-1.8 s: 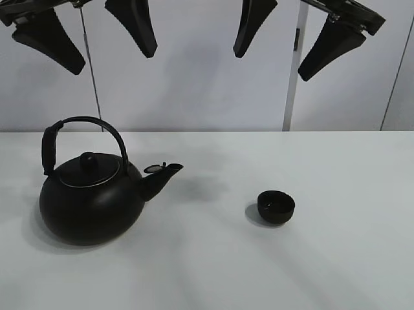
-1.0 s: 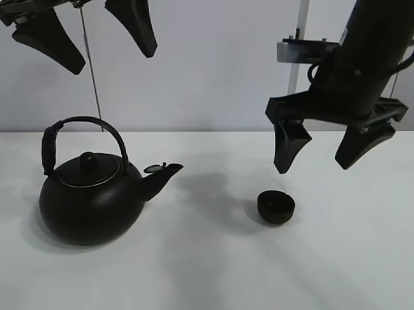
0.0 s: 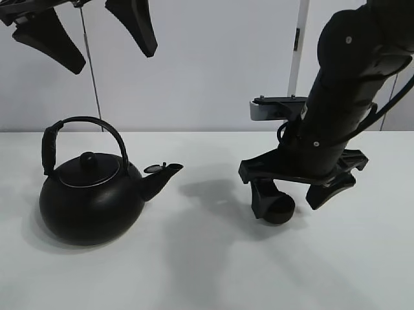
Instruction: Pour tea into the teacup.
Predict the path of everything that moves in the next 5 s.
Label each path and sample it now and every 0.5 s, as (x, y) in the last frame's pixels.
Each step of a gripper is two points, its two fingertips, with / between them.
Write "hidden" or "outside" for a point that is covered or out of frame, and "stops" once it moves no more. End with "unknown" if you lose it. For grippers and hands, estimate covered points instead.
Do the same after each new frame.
small black teacup: (276, 207) (277, 207) (278, 207) (272, 200) (256, 186) (242, 188) (227, 198) (221, 205) stops
right gripper: (259, 218)/(313, 208) (259, 217)/(307, 210) (260, 216)/(301, 211) (253, 209)/(291, 206) (238, 195)/(275, 191) (224, 198)/(261, 193) (210, 209)/(247, 202) (204, 218)/(241, 209) (201, 220)/(245, 209) (193, 174)/(257, 166) (228, 83)/(300, 105)

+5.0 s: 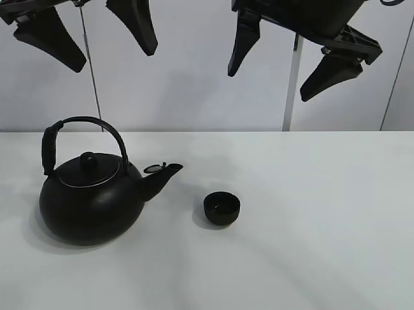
left gripper: (80, 70)/(151, 54) (80, 70)/(151, 54) (80, 70)/(151, 54) (80, 70)/(151, 54) (78, 69)/(149, 53) (52, 42)/(121, 39) (67, 80)/(73, 71) (74, 130)/(74, 121) (78, 142)/(76, 134) (82, 142)/(80, 134) (81, 152)/(82, 139)
right gripper: (231, 76)/(303, 100) (237, 63)/(310, 92) (242, 53)/(315, 85) (242, 53)/(315, 84) (240, 49)/(313, 82) (236, 31)/(304, 67) (235, 26)/(302, 64) stops

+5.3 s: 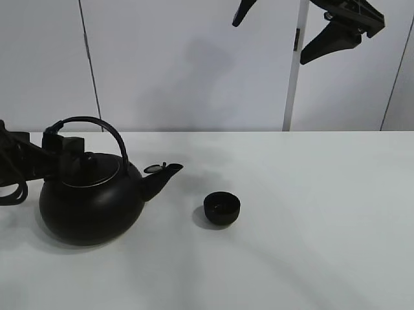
black teapot: (97, 192) (95, 191) (105, 184) (124, 173) (136, 171) (138, 176) (138, 176) (139, 174) (140, 171) (139, 157) (138, 143)
left gripper: (80, 161)/(83, 143) (71, 166)/(71, 144) (81, 159)/(81, 135) (104, 145)/(106, 121) (122, 143)/(127, 119) (128, 148)/(132, 122) (130, 149)/(134, 122) (132, 148)/(137, 121) (134, 147)/(140, 118) (131, 130)/(134, 105) (129, 114)/(128, 91)

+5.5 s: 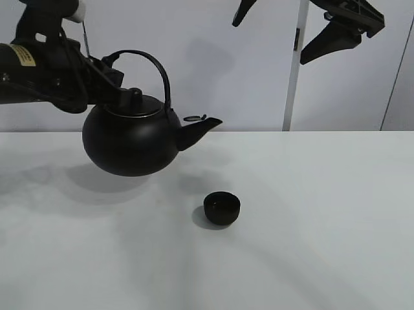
black teapot: (136, 129) (114, 156) (102, 175) (101, 187) (106, 199) (108, 202) stops
left gripper: (126, 99)/(123, 78) (100, 127)/(95, 104) (85, 148)/(82, 120) (81, 163)/(83, 130) (86, 177)/(89, 142) (91, 174)/(94, 142) (97, 166)/(100, 138) (92, 146)/(93, 125) (87, 126)/(86, 112) (83, 75)/(81, 64) (71, 19)/(100, 5)

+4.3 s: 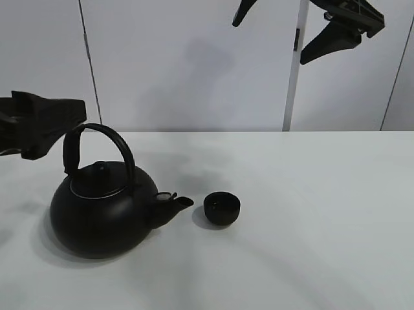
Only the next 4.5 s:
left gripper: (85, 115)/(82, 105) (80, 25)/(80, 13) (59, 16)/(129, 0) (99, 30)/(169, 4) (101, 41)/(172, 14) (105, 62)/(178, 30) (93, 70)/(168, 44) (78, 95)/(153, 76) (71, 108)/(147, 93) (68, 117)/(144, 103)
right gripper: (235, 26)/(302, 63) (235, 26)/(302, 63) (235, 26)/(302, 63) (235, 26)/(302, 63) (235, 30)/(303, 67) (235, 43)/(306, 80) (240, 51)/(314, 85) (244, 55)/(317, 88) (245, 57)/(318, 88) (245, 59)/(320, 91)

